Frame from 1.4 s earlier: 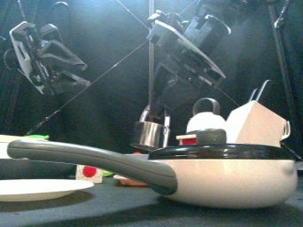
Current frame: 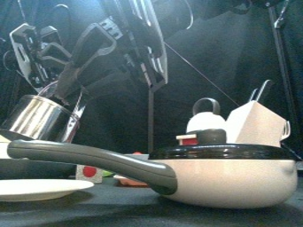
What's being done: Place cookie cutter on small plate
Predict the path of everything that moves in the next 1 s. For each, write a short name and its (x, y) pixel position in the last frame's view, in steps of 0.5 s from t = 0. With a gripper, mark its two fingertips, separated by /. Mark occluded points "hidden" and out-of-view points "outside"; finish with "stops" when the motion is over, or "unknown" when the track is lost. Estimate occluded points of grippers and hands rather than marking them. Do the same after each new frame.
metal cookie cutter with handle: (43, 121) (45, 136) (58, 156)
small white plate: (36, 189) (36, 189) (44, 186)
robot's right gripper: (59, 70)/(73, 86) (58, 81)/(72, 96) (53, 81)/(76, 104)

